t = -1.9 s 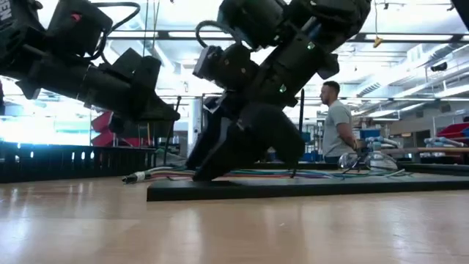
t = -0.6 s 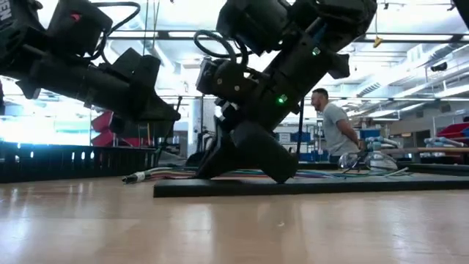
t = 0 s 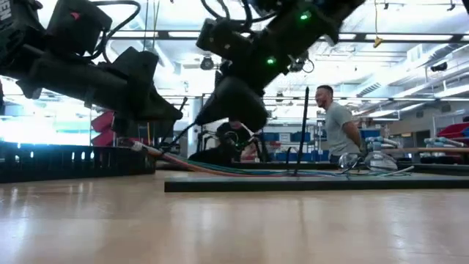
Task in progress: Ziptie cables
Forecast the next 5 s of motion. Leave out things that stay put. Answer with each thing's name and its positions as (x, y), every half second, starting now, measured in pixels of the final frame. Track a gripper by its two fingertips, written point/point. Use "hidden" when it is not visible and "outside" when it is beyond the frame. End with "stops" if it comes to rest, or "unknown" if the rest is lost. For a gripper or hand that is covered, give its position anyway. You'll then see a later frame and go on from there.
black zip tie: (169, 141) (167, 147) (162, 153) (160, 155) (159, 154) (157, 153) (157, 152) (157, 153) (156, 154) (157, 155) (164, 155)
flat black metal panel: (324, 181) (324, 181) (324, 181) (324, 181) (322, 181) (313, 181) (311, 181) (310, 184) (306, 191) stops
left gripper: (182, 116)/(181, 113) (186, 114)/(185, 111) (184, 119)/(183, 116) (183, 120)/(182, 117) (182, 118)/(181, 115) (182, 114)/(181, 111) (178, 119)/(176, 116) (176, 121)/(174, 118) (175, 121)/(174, 118) (174, 125)/(172, 122) (179, 132)/(177, 129)
right gripper: (196, 123)/(196, 120) (200, 123)/(199, 120) (207, 152)/(205, 147) (217, 161)/(214, 154) (218, 162)/(213, 155) (210, 157)/(200, 150) (207, 160)/(197, 151) (196, 165)/(190, 157) (159, 136)/(160, 131) (182, 163)/(179, 157) (182, 162)/(180, 158)

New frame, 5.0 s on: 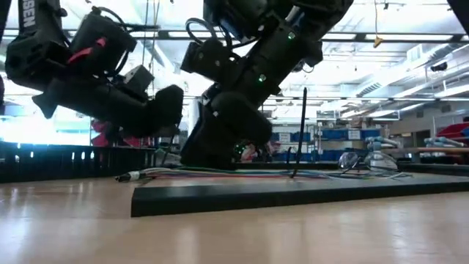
multicolored cable bundle: (262, 174) (262, 174) (262, 174) (256, 174) (244, 175) (241, 175) stops
black zip tie: (164, 155) (164, 155) (163, 155) (163, 156) (162, 157) (159, 159) (156, 160) stops
left gripper: (179, 132)/(177, 129) (178, 132)/(176, 129) (177, 132)/(175, 129) (177, 130)/(176, 127) (179, 126)/(177, 123) (174, 129)/(173, 126) (170, 131)/(169, 128) (167, 130)/(165, 127) stops
right gripper: (182, 162)/(180, 158) (195, 167)/(193, 163) (207, 172)/(206, 168) (208, 172)/(207, 167) (196, 164)/(194, 159) (191, 161)/(189, 157) (189, 162)/(186, 156) (198, 178)/(187, 163) (187, 185)/(177, 169) (174, 185)/(171, 169) (182, 184)/(179, 168)

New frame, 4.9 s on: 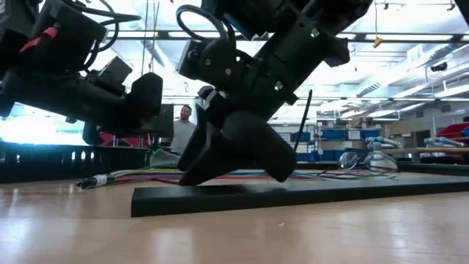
right gripper: (180, 184)/(178, 168) (187, 183)/(185, 167) (193, 184)/(190, 168) (201, 185)/(197, 169) (215, 186)/(211, 171) (210, 186)/(205, 174) (207, 186)/(203, 173) (204, 186)/(200, 173) (197, 182)/(193, 169) (196, 181)/(191, 168) (194, 178)/(190, 168)

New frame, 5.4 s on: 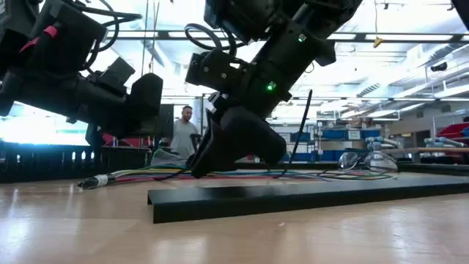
black zip tie: (154, 161) (154, 160) (155, 160) (155, 160) (156, 160) (157, 160) (156, 160) (156, 161) (157, 159) (166, 147) (169, 150)
left gripper: (166, 130)/(164, 127) (166, 130)/(164, 127) (168, 131)/(167, 128) (171, 132)/(169, 129) (171, 132)/(169, 129) (171, 132)/(170, 129) (173, 132)/(171, 129) (174, 133)/(173, 130) (177, 133)/(175, 130) (185, 128)/(184, 125) (185, 133)/(183, 130)
right gripper: (193, 177)/(189, 167) (190, 174)/(186, 166) (192, 177)/(189, 171) (194, 179)/(192, 174) (195, 181)/(194, 176) (204, 182)/(203, 177) (189, 167)/(188, 163) (192, 169)/(191, 166) (196, 169)/(195, 166) (187, 144)/(186, 142) (191, 144)/(191, 142)

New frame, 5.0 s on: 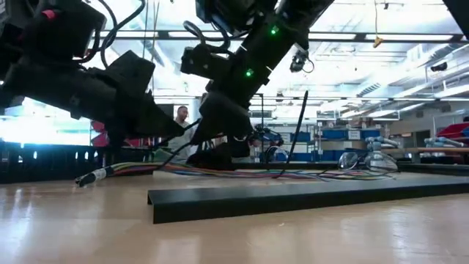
black zip tie: (169, 150) (171, 154) (166, 158) (163, 161) (163, 160) (164, 159) (170, 159) (161, 162) (149, 164) (144, 163) (144, 163)
left gripper: (185, 133)/(183, 130) (184, 137)/(182, 134) (186, 142)/(185, 139) (189, 146)/(187, 143) (188, 146)/(187, 143) (187, 148)/(186, 145) (185, 146)/(184, 143) (184, 143)/(182, 140) (178, 139)/(177, 136) (172, 136)/(171, 133) (171, 136)/(170, 133)
right gripper: (191, 144)/(191, 142) (201, 150)/(200, 147) (197, 149)/(196, 146) (195, 149)/(194, 146) (192, 149)/(192, 146) (199, 154)/(196, 149) (215, 167)/(211, 159) (211, 155)/(199, 150) (196, 157)/(181, 147) (191, 180)/(181, 161) (186, 187)/(179, 170)

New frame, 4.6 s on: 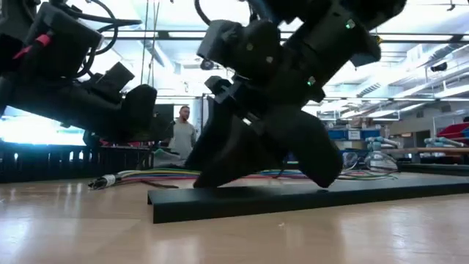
flat black metal panel: (315, 194) (311, 194) (303, 191) (302, 189) (301, 187) (299, 186) (296, 186) stops
right gripper: (195, 186)/(185, 166) (183, 188)/(177, 171) (173, 184)/(170, 170) (171, 182)/(168, 168) (169, 181)/(166, 168) (166, 179)/(163, 167) (163, 179)/(161, 168) (162, 178)/(159, 170) (161, 177)/(157, 171) (162, 178)/(159, 171) (166, 180)/(165, 172)

